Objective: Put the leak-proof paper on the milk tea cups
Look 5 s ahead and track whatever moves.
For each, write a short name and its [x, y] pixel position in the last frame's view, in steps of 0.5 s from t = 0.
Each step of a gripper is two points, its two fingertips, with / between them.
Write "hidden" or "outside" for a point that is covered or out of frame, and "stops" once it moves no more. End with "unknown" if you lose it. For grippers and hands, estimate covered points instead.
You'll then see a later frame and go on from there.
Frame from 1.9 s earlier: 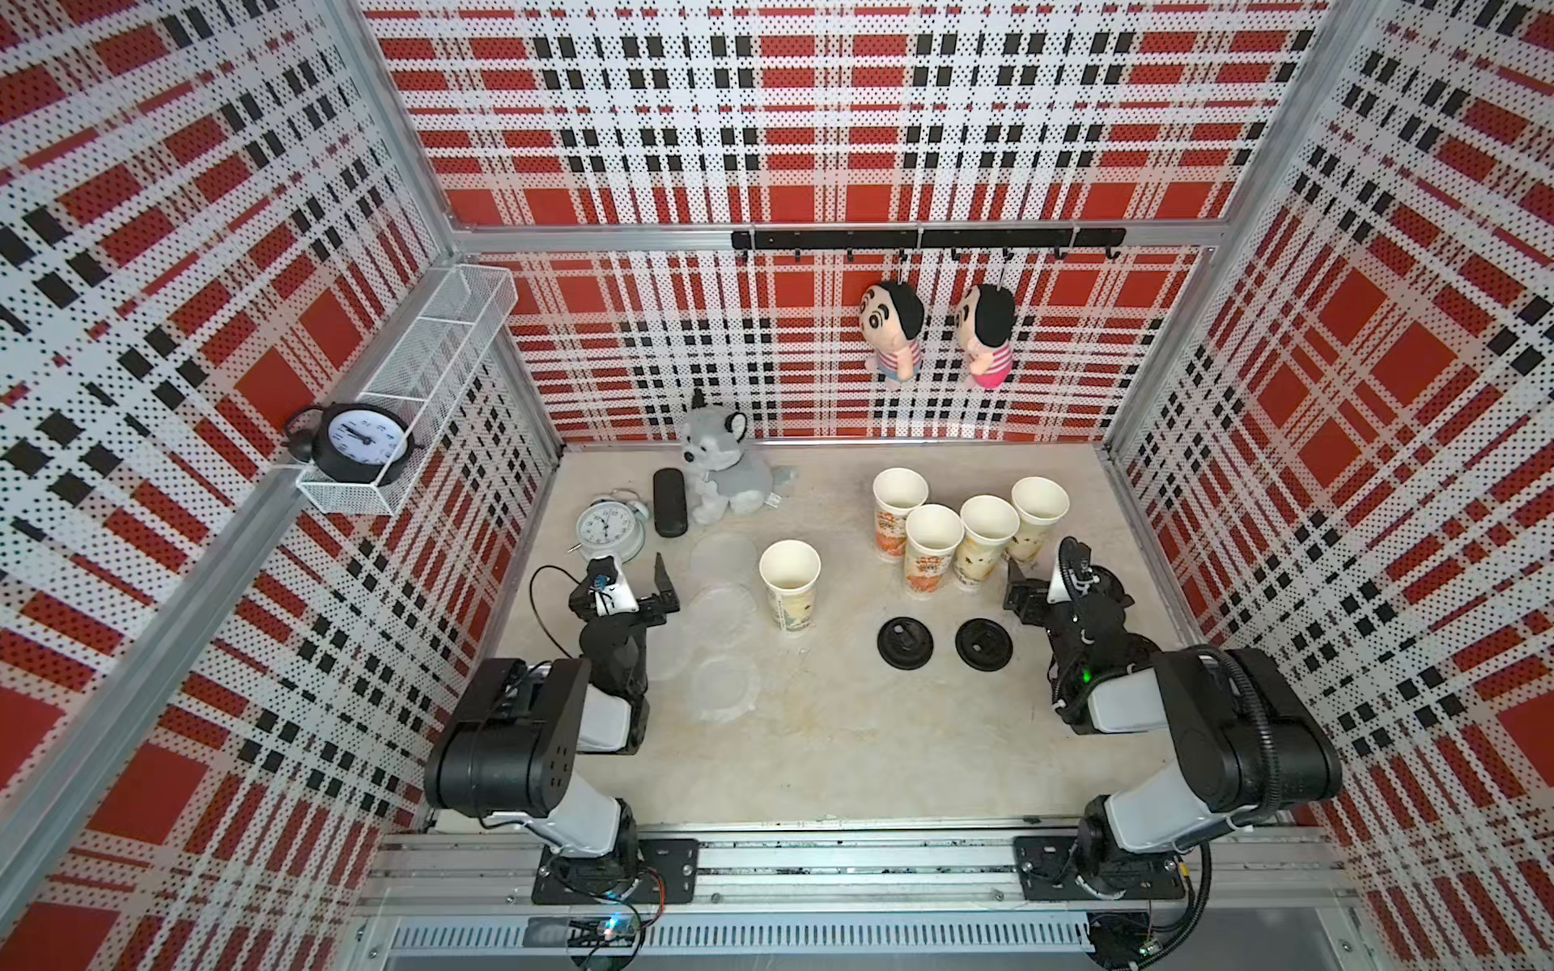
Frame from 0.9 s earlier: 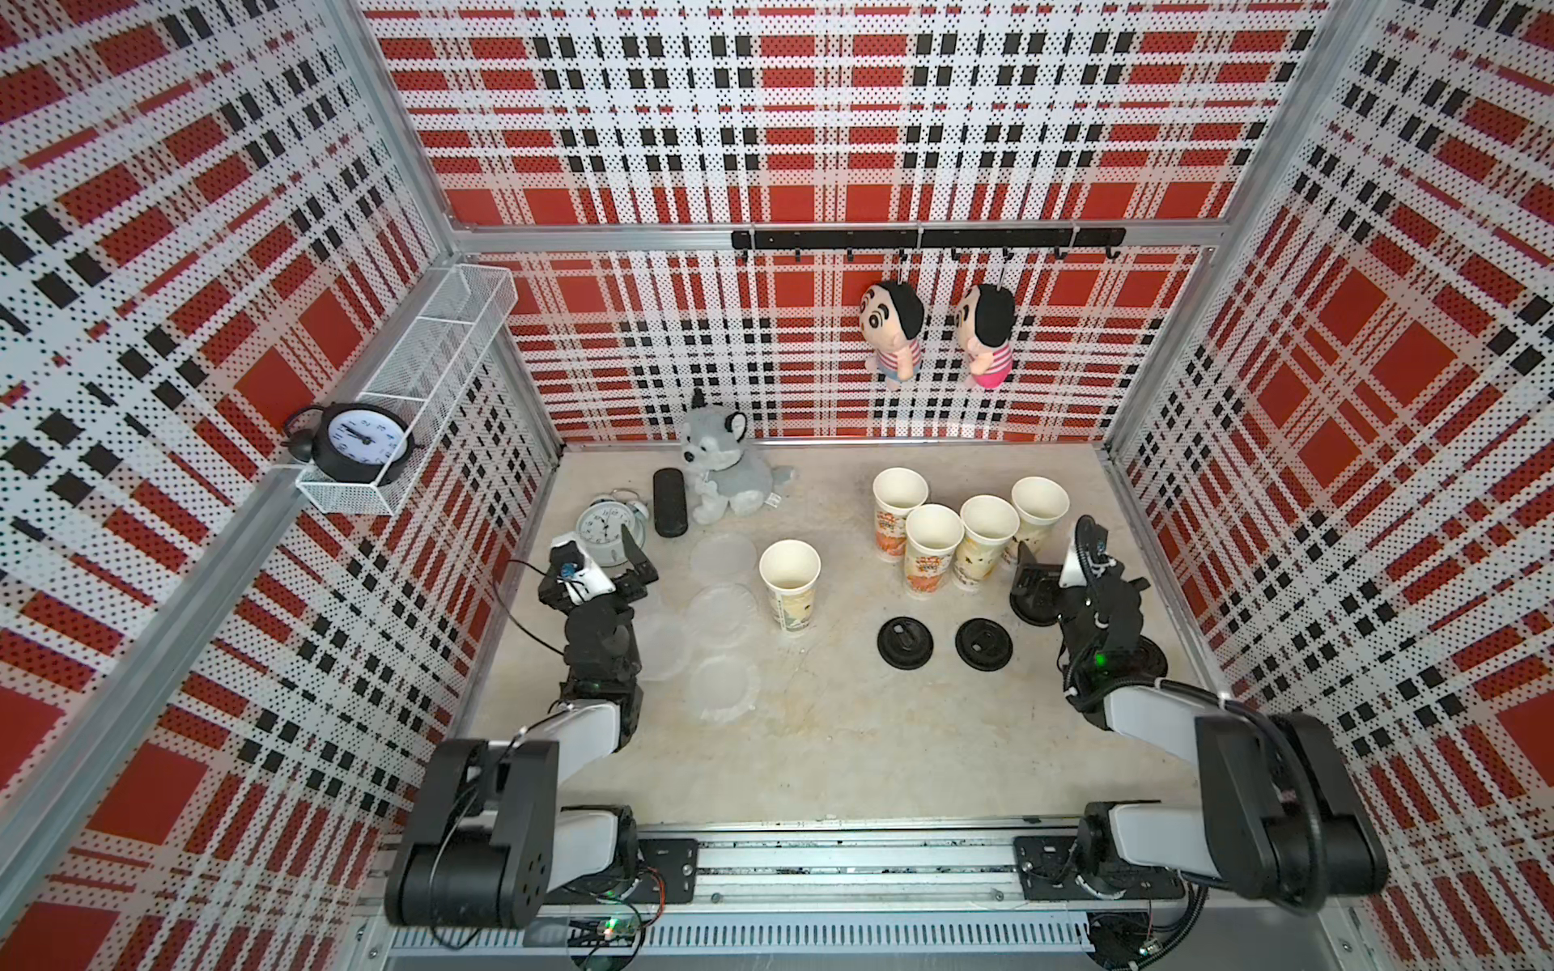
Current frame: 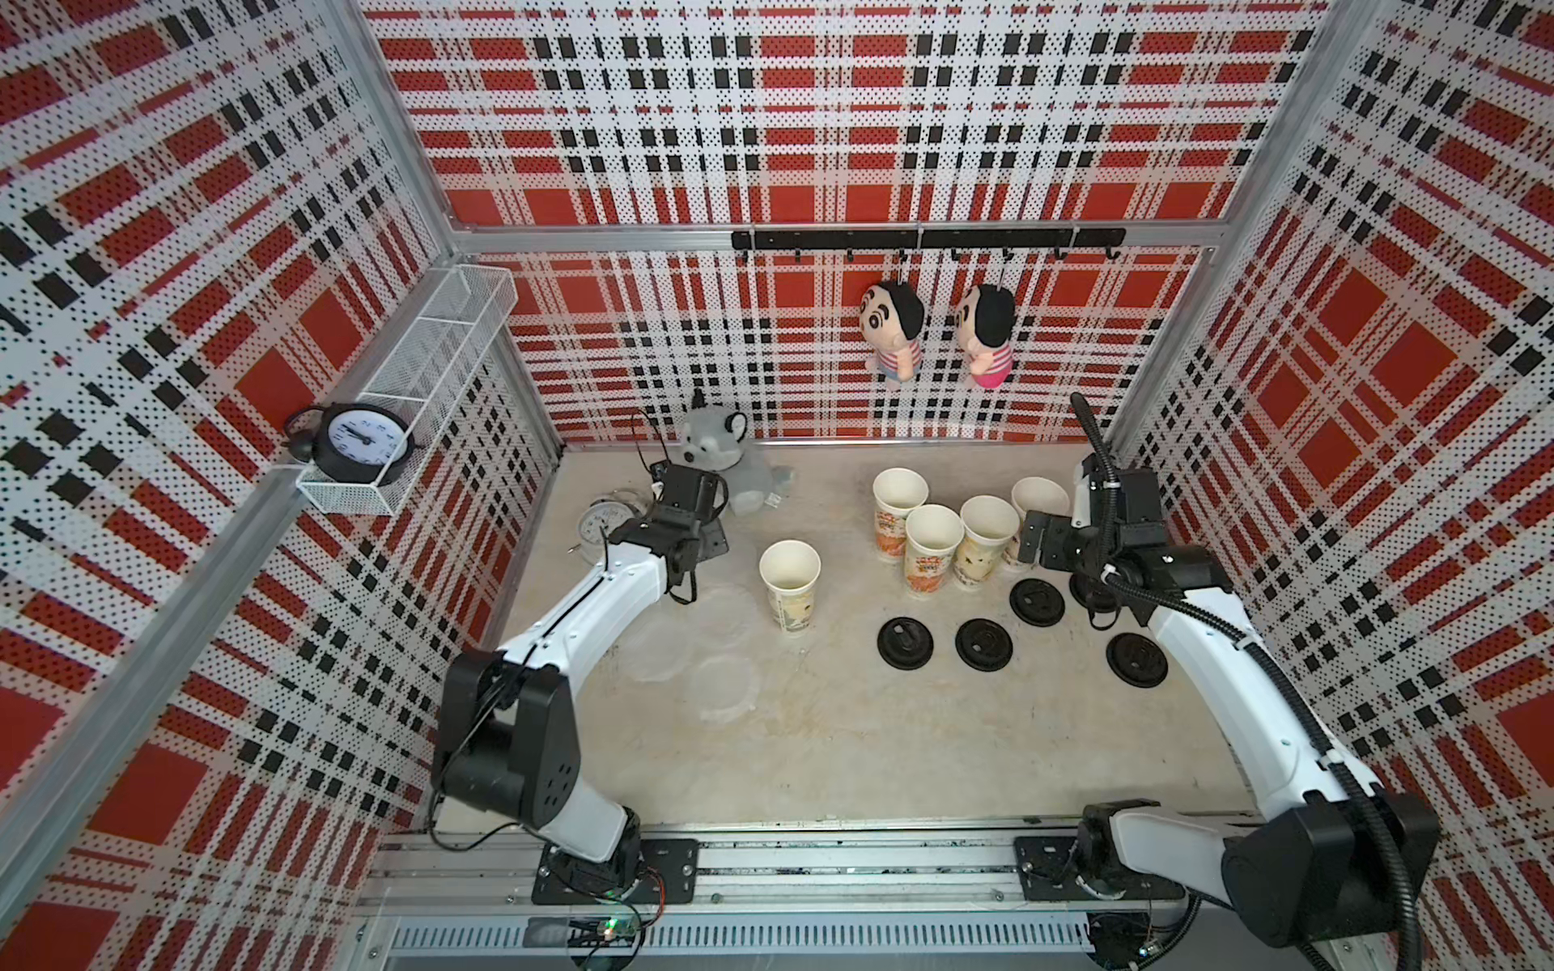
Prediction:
translucent round leak-proof paper: [724, 558] [724, 558] [724, 558] [724, 558] [724, 558] [722, 547] [730, 515] [749, 485] [794, 551] stops
robot's left gripper: [673, 543]/[708, 530] [664, 568]/[685, 557] [679, 562]/[700, 551] [690, 564]/[713, 555] [691, 570]/[707, 564] [695, 564]/[697, 564] [680, 495]/[682, 494] [737, 472]/[739, 472] [778, 536]/[780, 536] [777, 553]/[781, 553] [767, 552]/[776, 552]
robot's right gripper: [1023, 531]/[1089, 541] [1008, 551]/[1070, 561] stops

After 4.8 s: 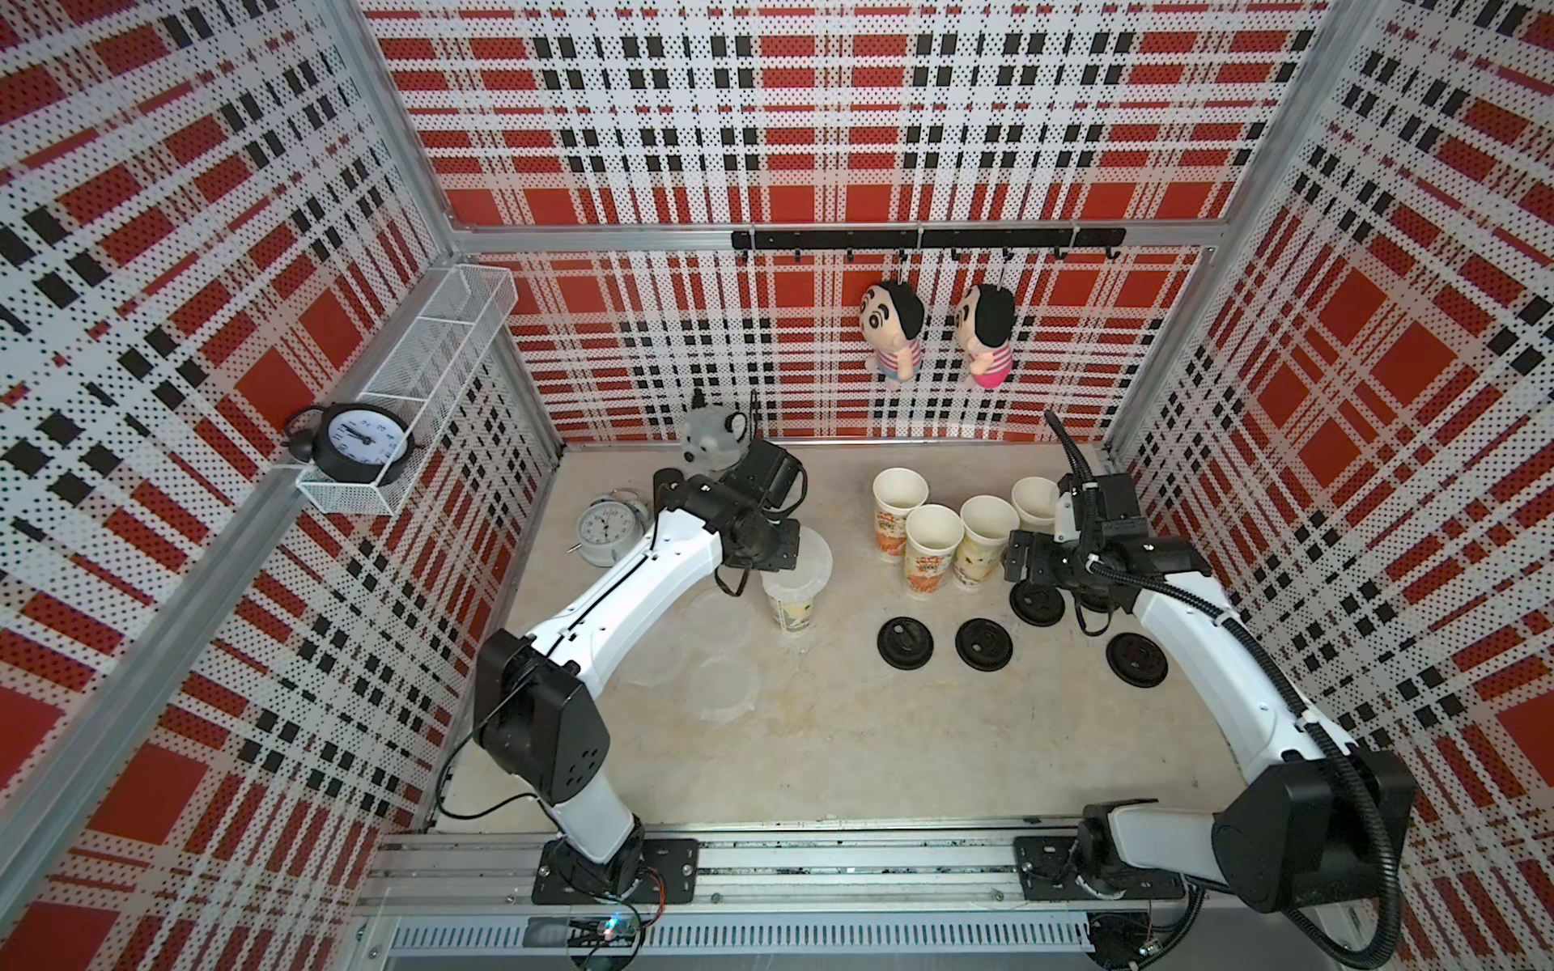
robot's left gripper: [771, 553]/[777, 553] [764, 552]/[778, 553] [757, 548]/[779, 550] [748, 546]/[786, 550] [745, 529]/[792, 533] [714, 472]/[779, 468] [706, 487]/[768, 481] [701, 493]/[764, 488] [697, 494]/[760, 488] stops
robot's right gripper: [1004, 557]/[1067, 567] [1003, 557]/[1066, 566] [1003, 557]/[1066, 566] [1002, 557]/[1065, 567] [1011, 562]/[1075, 573] [1054, 576]/[1119, 601] [939, 637]/[1003, 634] [889, 658]/[949, 649] [884, 649]/[939, 643] stops

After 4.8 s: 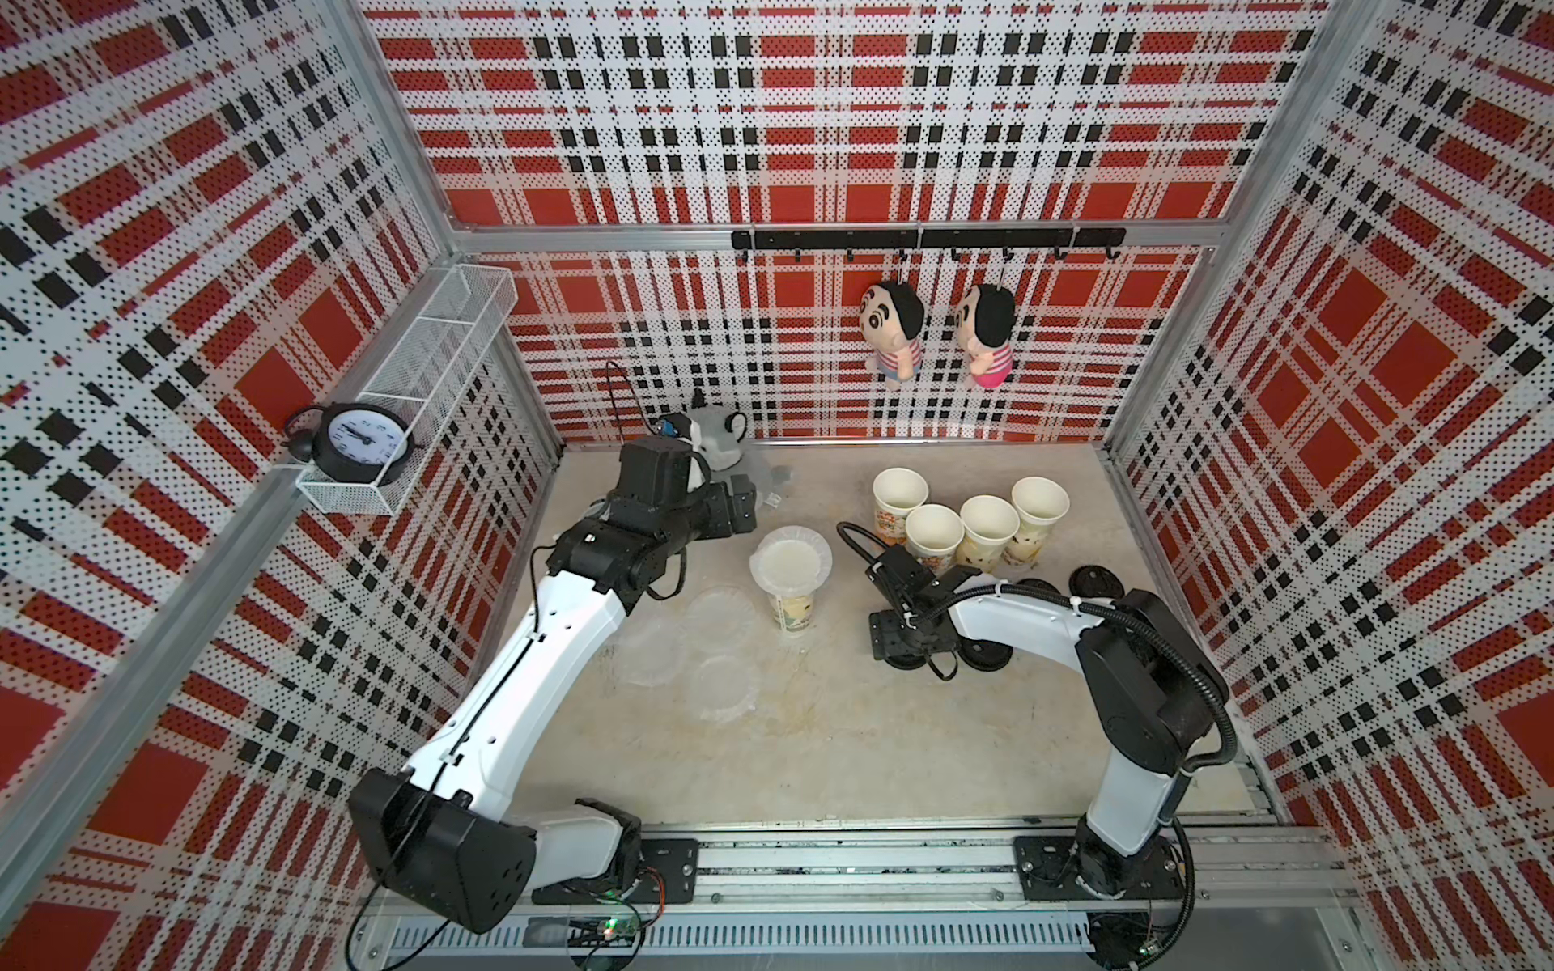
black plastic cup lid: [906, 641] [906, 641] [910, 639] [872, 562] [809, 549] [794, 561] stops
robot's left gripper: [688, 497]/[752, 490] [684, 501]/[748, 494] [674, 503]/[737, 494] [656, 511]/[719, 499] [620, 521]/[682, 502] [618, 525]/[679, 506] [617, 526]/[678, 506] [617, 527]/[679, 507] [617, 527]/[679, 507] [619, 526]/[681, 507] [651, 511]/[716, 500]
robot's right gripper: [879, 644]/[929, 639] [882, 644]/[926, 639] [889, 640]/[934, 635] [861, 571]/[909, 559] [791, 555]/[834, 532] [776, 570]/[815, 542] [772, 577]/[810, 549] [769, 577]/[809, 548] [768, 577]/[811, 547] [766, 575]/[812, 544] [787, 558]/[840, 529]

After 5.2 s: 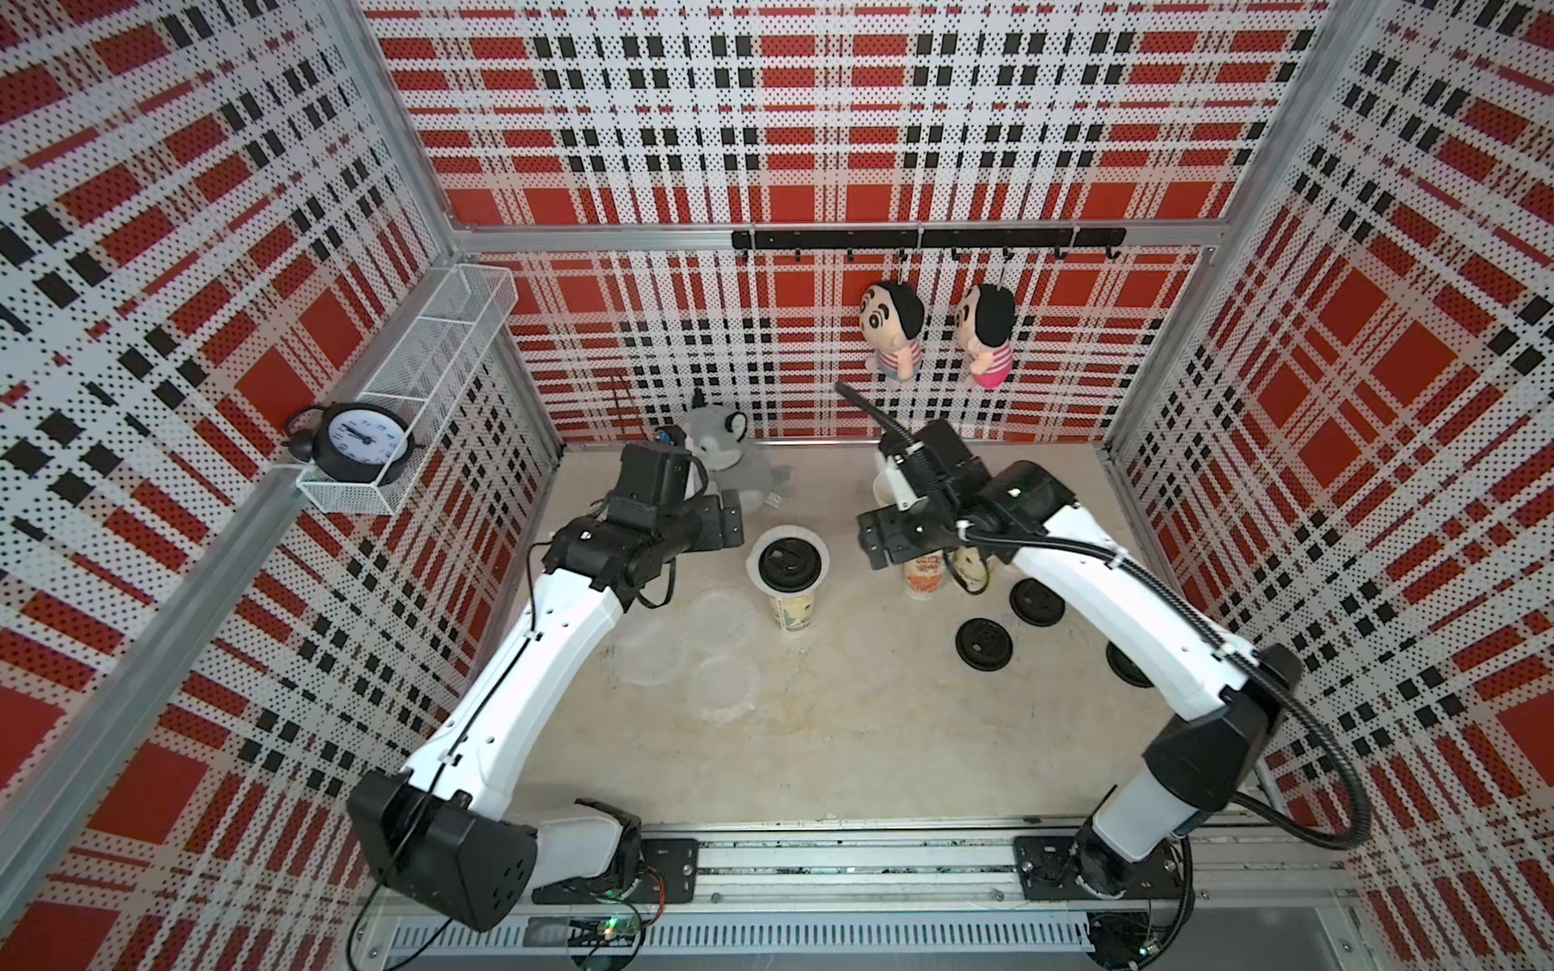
robot's left gripper: [676, 515]/[740, 510] [746, 549]/[791, 555] stops
robot's right gripper: [860, 543]/[917, 524] [907, 587]/[959, 575] [902, 588]/[954, 576] [900, 592]/[950, 580] [891, 594]/[940, 583] [880, 598]/[926, 588] [847, 586]/[889, 576] [825, 577]/[862, 568] [814, 567]/[846, 561] stops

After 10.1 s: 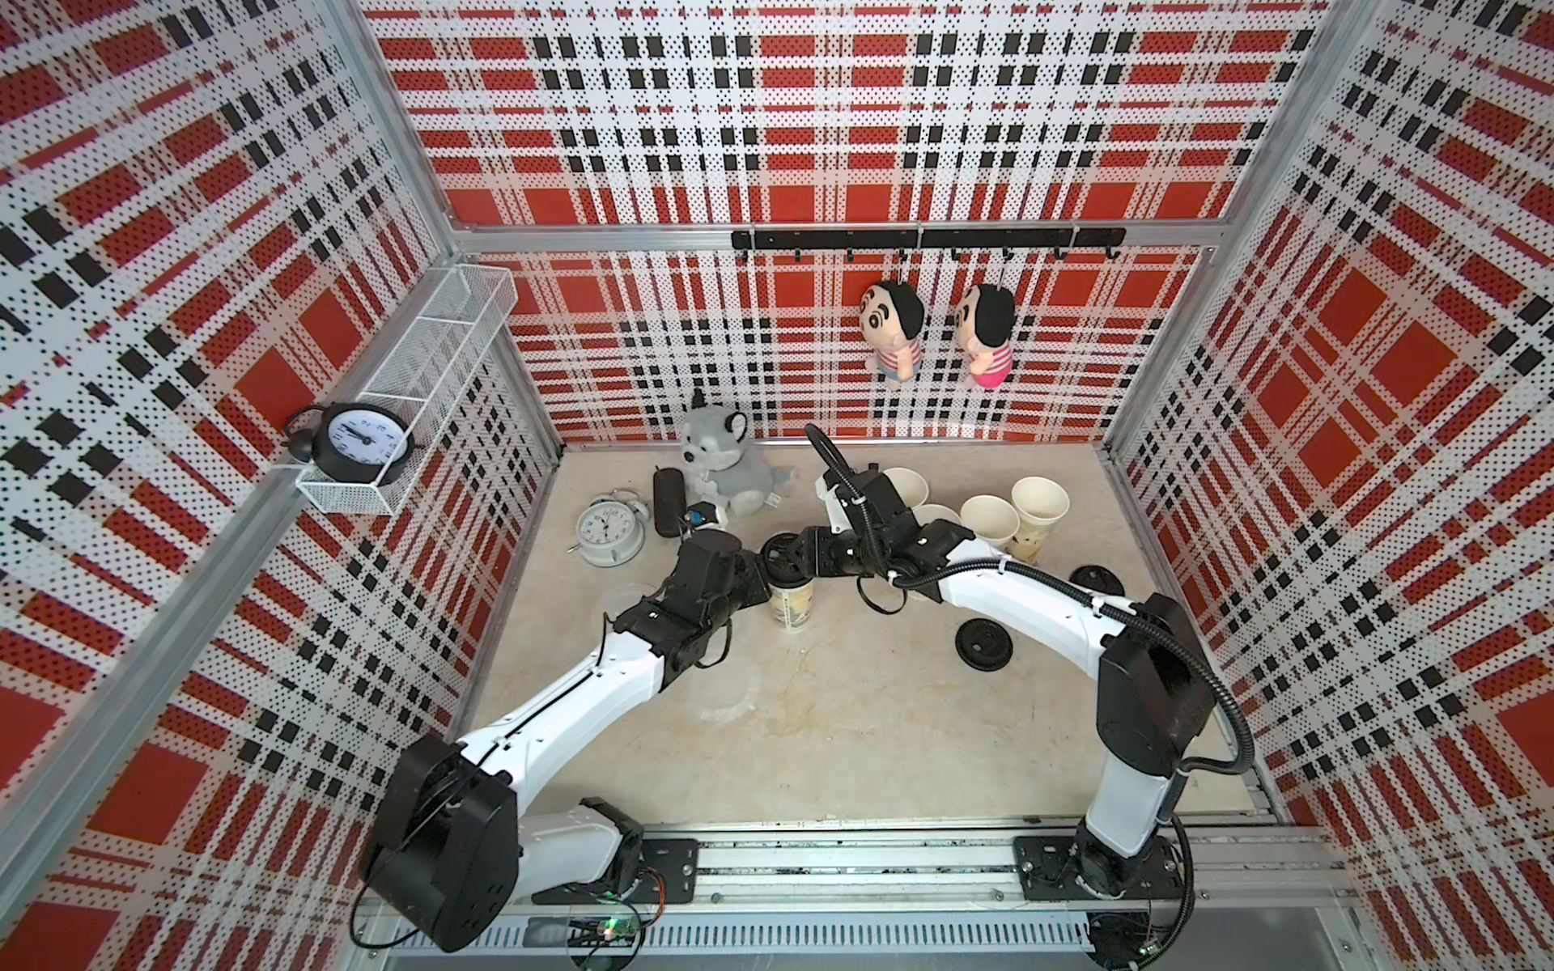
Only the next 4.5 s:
robot's left gripper: [751, 578]/[766, 573] [752, 580]/[766, 575] [747, 564]/[770, 558] [738, 536]/[764, 530] [723, 511]/[751, 505] [719, 522]/[746, 515] [706, 531]/[733, 524] [692, 549]/[718, 541] stops
robot's right gripper: [790, 559]/[814, 558] [790, 561]/[814, 560] [793, 557]/[816, 557] [790, 559]/[814, 559] [790, 557]/[819, 557] [787, 552]/[823, 550] [789, 543]/[835, 538] [888, 530]/[952, 530] [911, 550]/[974, 556] [903, 541]/[963, 548]

